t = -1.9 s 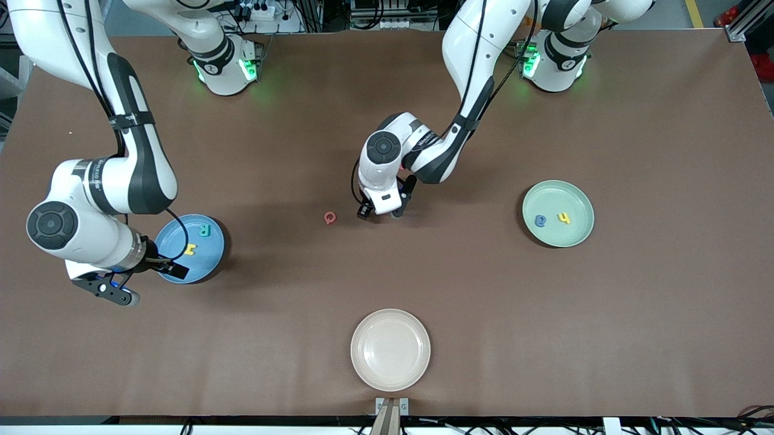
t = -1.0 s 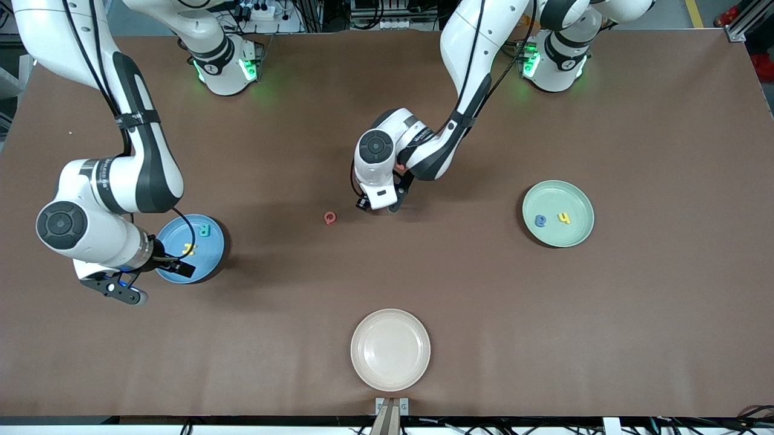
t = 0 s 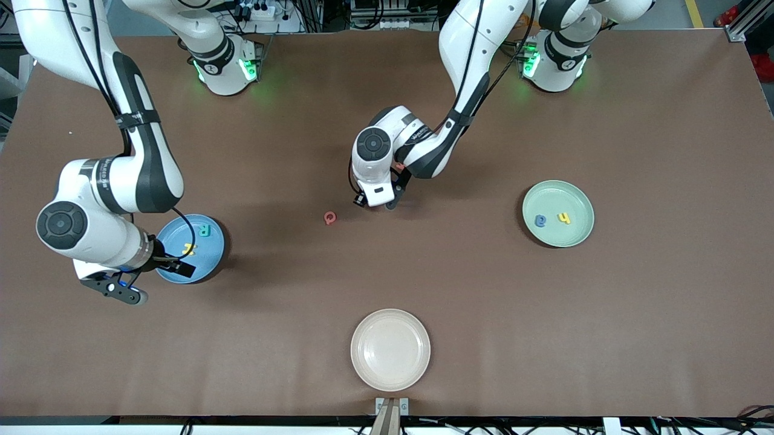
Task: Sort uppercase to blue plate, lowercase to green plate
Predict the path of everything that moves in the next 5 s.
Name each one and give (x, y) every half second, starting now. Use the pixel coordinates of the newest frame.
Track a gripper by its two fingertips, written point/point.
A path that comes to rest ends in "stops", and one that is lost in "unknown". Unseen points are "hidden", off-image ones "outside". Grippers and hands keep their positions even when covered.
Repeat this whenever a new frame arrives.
robot's left gripper: (364, 201)/(373, 184) (364, 201)/(372, 186) (365, 200)/(371, 188) (365, 200)/(371, 189) (365, 200)/(371, 189) (372, 198)/(380, 188) (417, 199)/(428, 191) (475, 216)/(488, 210) (528, 230)/(542, 226) (536, 212)/(550, 210) (539, 196)/(552, 194)
robot's right gripper: (156, 257)/(189, 271) (157, 256)/(189, 269) (156, 256)/(189, 270) (157, 256)/(189, 270) (162, 256)/(194, 270) (169, 254)/(201, 270) (219, 252)/(249, 268) (266, 250)/(295, 263) (304, 229)/(333, 241) (313, 219)/(341, 230) (316, 216)/(343, 228)

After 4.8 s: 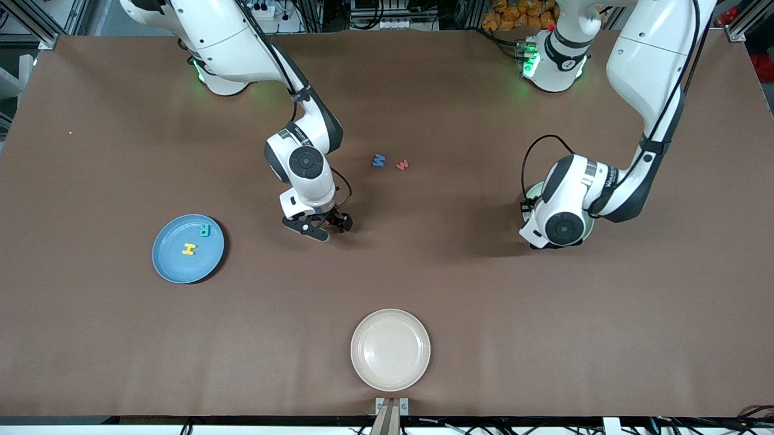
red letter Q: hidden (330, 219) (330, 219) (330, 219) hidden hidden hidden (201, 250) stops
robot's left gripper: (538, 199)/(552, 197) (539, 195)/(553, 193) (536, 196)/(557, 195) (536, 198)/(557, 196) (526, 198)/(550, 197) (496, 193)/(520, 190) (447, 194)/(474, 188) (410, 189)/(435, 179) (389, 180)/(414, 171) stops
robot's right gripper: (314, 218)/(341, 229) (317, 215)/(344, 226) (327, 218)/(340, 223) (328, 219)/(338, 223) (288, 238)/(298, 244) (217, 252)/(227, 260) (183, 245)/(194, 254) (173, 236)/(197, 258) (158, 241)/(185, 260) (145, 243)/(174, 258) (161, 232)/(191, 244)

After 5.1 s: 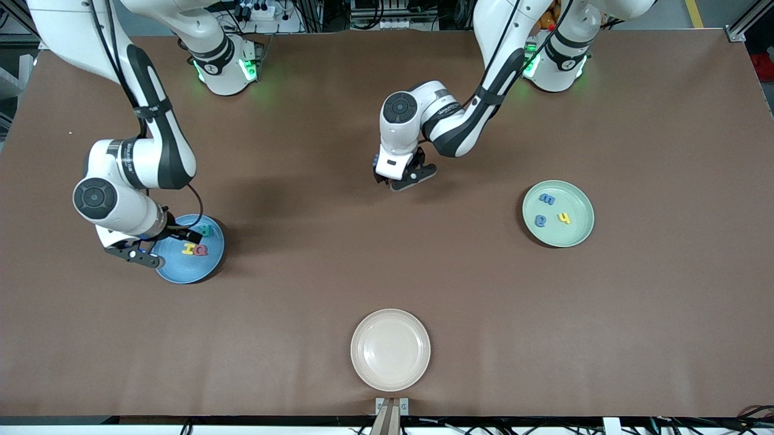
robot's left gripper: (387, 182)/(411, 171) (389, 175)/(411, 164) (392, 173)/(414, 162) (392, 170)/(411, 161) (393, 169)/(408, 162) (395, 168)/(405, 163) (397, 168)/(407, 163) (416, 173)/(427, 168) (444, 188)/(455, 184) (481, 201)/(494, 198) (519, 206)/(533, 204)
robot's right gripper: (164, 228)/(195, 239) (160, 222)/(193, 231) (135, 226)/(170, 235) (138, 226)/(173, 234) (139, 226)/(173, 234) (140, 226)/(175, 234) (142, 226)/(176, 234) (143, 226)/(178, 234) (154, 225)/(187, 234) (215, 219)/(245, 233) (280, 208)/(307, 224)

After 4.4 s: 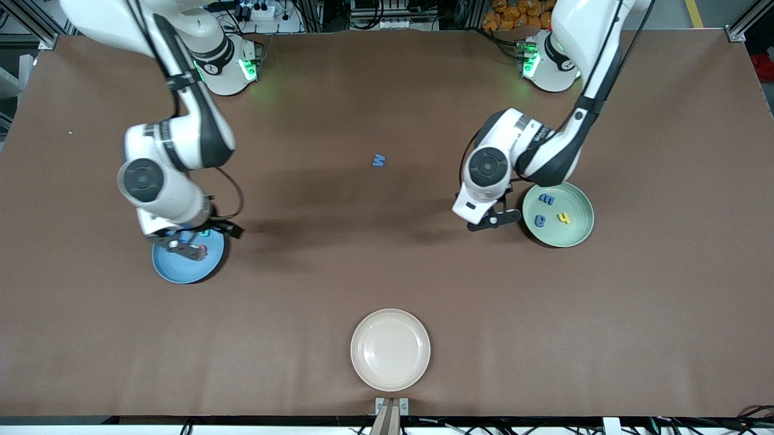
blue uppercase M: (379, 161) (379, 161) (379, 161) (379, 161) hidden (379, 161) (379, 161) (379, 164) (379, 166) (331, 192) (263, 227)
robot's left gripper: (477, 201)/(490, 197) (515, 204)/(528, 203) (545, 199)/(558, 200) (555, 194)/(568, 195) (561, 195)/(575, 196) (556, 194)/(580, 197) (551, 202)/(578, 204) (547, 217)/(575, 216) (583, 225)/(618, 221) (630, 219)/(668, 214) (683, 210)/(726, 204)
robot's right gripper: (205, 220)/(236, 234) (272, 210)/(299, 226) (327, 185)/(353, 201) (357, 166)/(383, 180) (370, 151)/(396, 163) (372, 154)/(399, 164) (367, 156)/(394, 165) (373, 158)/(392, 165) (377, 161)/(387, 165) (351, 192)/(361, 196) (270, 232)/(280, 238)

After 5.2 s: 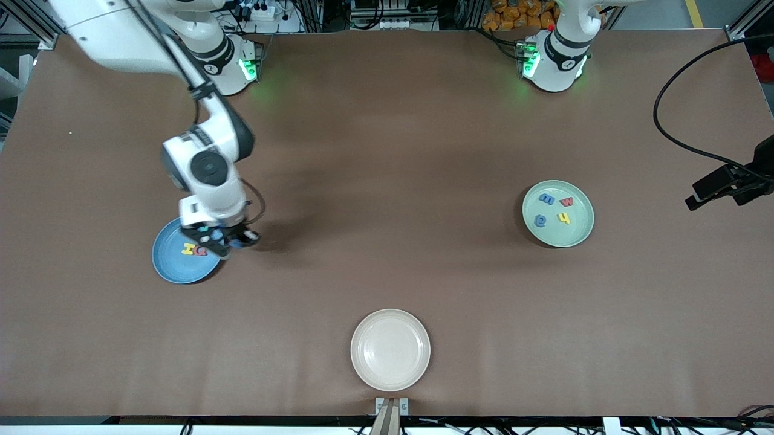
blue uppercase M: (235, 242) hidden hidden (179, 239) stops
robot's left gripper: (691, 207)/(735, 201) (704, 206)/(750, 201) (719, 199)/(766, 195) (723, 194)/(770, 190) (719, 189)/(766, 184) (717, 185)/(764, 180) (715, 184)/(761, 179) (707, 184)/(754, 180) stops
robot's right gripper: (230, 237)/(241, 244) (170, 228)/(181, 235) (155, 224)/(180, 242) (145, 226)/(177, 240) (84, 222)/(125, 227) (51, 207)/(100, 206) (29, 174)/(79, 171) (22, 153)/(74, 150) (18, 150)/(71, 148) stops

